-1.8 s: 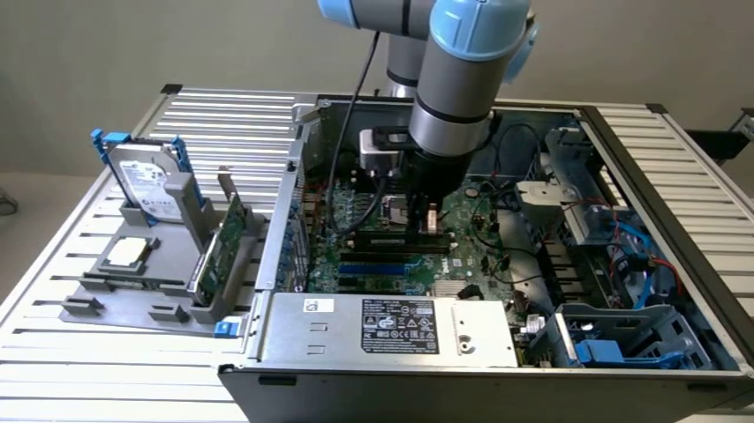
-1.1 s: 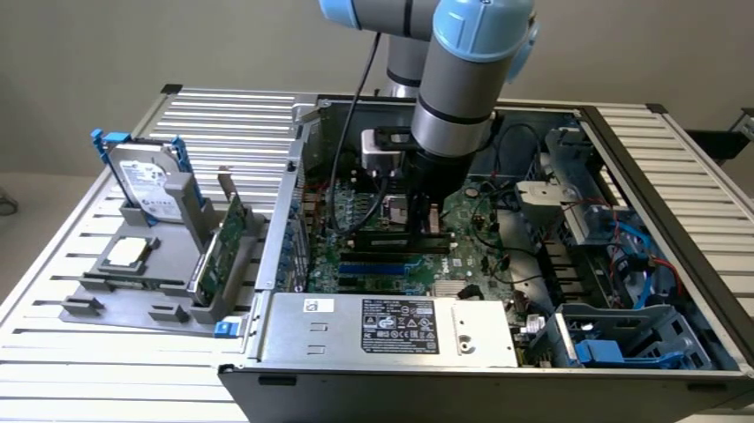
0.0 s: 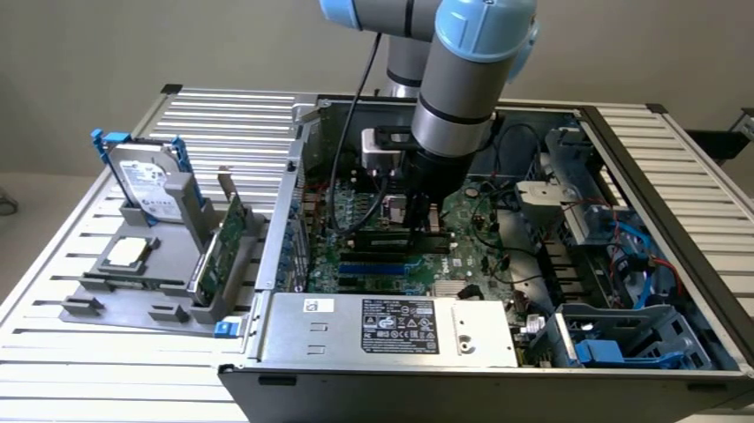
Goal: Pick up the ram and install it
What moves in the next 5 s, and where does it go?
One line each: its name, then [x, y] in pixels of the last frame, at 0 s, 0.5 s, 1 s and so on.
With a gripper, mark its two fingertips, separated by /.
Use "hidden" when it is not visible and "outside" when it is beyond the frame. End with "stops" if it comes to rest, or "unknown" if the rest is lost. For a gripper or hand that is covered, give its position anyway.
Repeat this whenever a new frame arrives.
gripper: [406, 229]/[410, 252] [406, 228]/[409, 253] [405, 235]/[407, 248] [405, 237]/[406, 245] [405, 240]/[405, 242] [405, 240]/[405, 242] [405, 240]/[406, 242] [406, 237]/[406, 239] stops

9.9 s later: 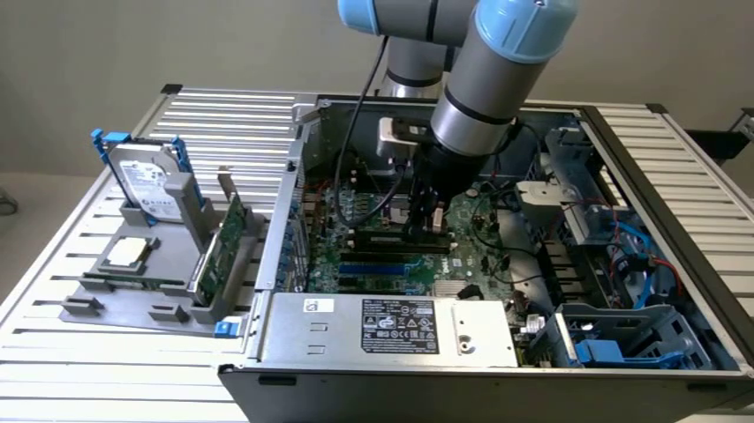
gripper: [406, 238]/[406, 240] [406, 239]/[406, 240] [405, 239]/[406, 241] [405, 239]/[406, 241] [405, 239]/[405, 241] [405, 239]/[405, 241] [405, 240]/[405, 242] [405, 240]/[405, 242] [404, 236]/[405, 246] [405, 224]/[406, 241] [402, 219]/[403, 236]

